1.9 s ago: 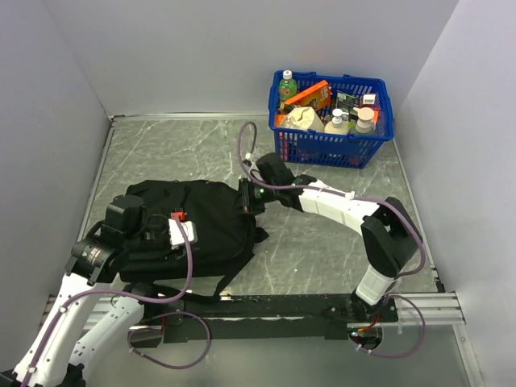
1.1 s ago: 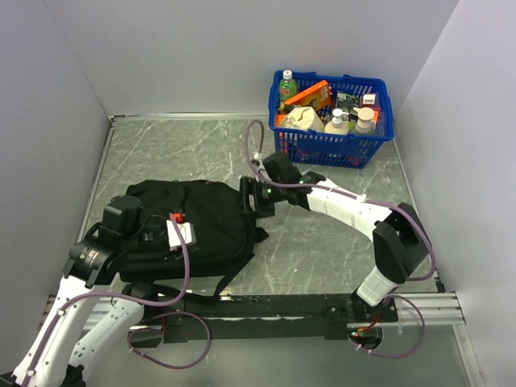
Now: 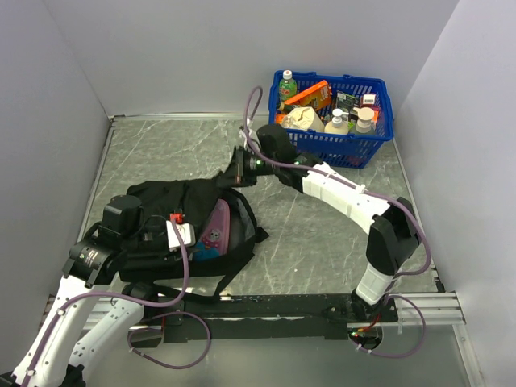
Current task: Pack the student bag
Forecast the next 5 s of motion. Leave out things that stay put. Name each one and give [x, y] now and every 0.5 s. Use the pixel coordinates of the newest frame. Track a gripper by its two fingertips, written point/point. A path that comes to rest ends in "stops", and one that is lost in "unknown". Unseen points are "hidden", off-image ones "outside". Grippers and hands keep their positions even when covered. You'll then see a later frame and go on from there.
black backpack: [189, 228] [189, 227] [189, 228] [189, 229] [193, 233] [197, 236] [201, 240] stops
robot's left gripper: [198, 228]/[201, 249] [209, 242]/[208, 259] [201, 223]/[203, 231] [203, 215]/[211, 235] [184, 205]/[197, 219] [183, 210]/[194, 224] [178, 218]/[188, 232] [179, 219]/[189, 233] [181, 220]/[190, 234] stops
robot's right gripper: [217, 185]/[217, 185] [206, 178]/[206, 178] [217, 193]/[217, 193] [224, 199]/[224, 199] [261, 247]/[261, 247] [261, 227]/[271, 223] [248, 211]/[259, 205] [239, 215]/[247, 209] [243, 207]/[245, 206] [247, 209]/[249, 208] [250, 208]/[250, 208]

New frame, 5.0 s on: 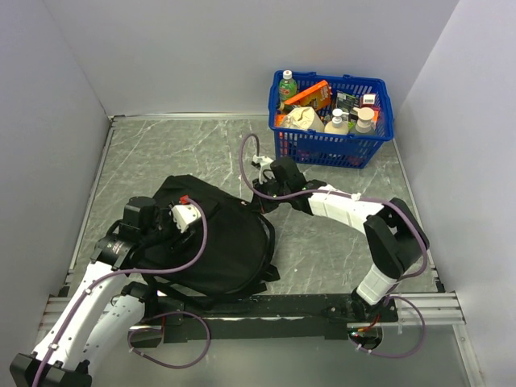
robot's left gripper: [183, 221]/[191, 235] [185, 222]/[193, 236] [200, 201]/[207, 220] [232, 196]/[232, 216] [242, 218]/[242, 218] stops
robot's right gripper: [250, 208]/[250, 208] [247, 200]/[247, 200] [246, 204]/[246, 204] [249, 211]/[249, 211] [257, 227]/[257, 227] [264, 214]/[269, 212] [262, 220]/[267, 217] [256, 230]/[264, 226] [266, 218]/[270, 217] [260, 230]/[269, 224] [263, 222]/[271, 218]

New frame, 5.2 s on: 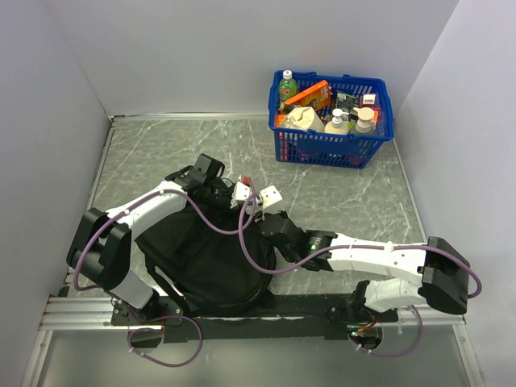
black backpack: [206, 249] [206, 249] [209, 251] [211, 252] [211, 252] [211, 249] [214, 231] stops
robot's left gripper: [246, 218]/[246, 219] [246, 219]/[246, 219] [248, 219]/[248, 220] [250, 220]/[249, 220] [251, 221]/[251, 222] [250, 213]/[250, 213] [232, 187]/[233, 187] [234, 165]/[234, 181] [265, 192]/[259, 201] [263, 201]/[263, 202] [266, 191]/[266, 191]
robot's right gripper: [264, 220]/[269, 218] [260, 223]/[260, 223] [269, 220]/[269, 220] [269, 224]/[269, 224] [274, 234]/[274, 234] [284, 241]/[284, 241] [282, 226]/[282, 226] [278, 216]/[278, 216] [278, 218]/[278, 218] [279, 217]/[279, 217] [283, 216]/[283, 216]

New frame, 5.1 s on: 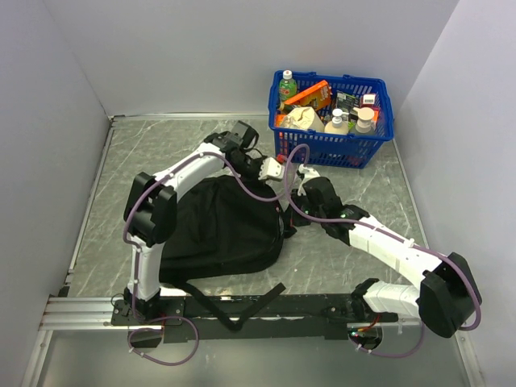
black backpack: [215, 227] [204, 226] [193, 226] [192, 226] [192, 227] [192, 225] [195, 220] stops
robot's left gripper: [264, 186]/[264, 186] [232, 167]/[232, 167] [203, 166]/[203, 166] [208, 146]/[211, 169] [247, 175]/[240, 192] [243, 188]/[243, 188] [241, 172]/[241, 172] [240, 168]/[240, 168] [247, 152]/[253, 174] [183, 136]/[200, 155] [168, 164]/[189, 179]
robot's right gripper: [284, 216]/[284, 216] [275, 199]/[275, 199] [265, 199]/[265, 199] [256, 208]/[256, 208] [254, 206]/[254, 206] [256, 204]/[256, 204] [257, 208]/[257, 208] [249, 215]/[249, 215] [258, 202]/[275, 202] [241, 166]/[261, 167] [249, 179]/[270, 180]

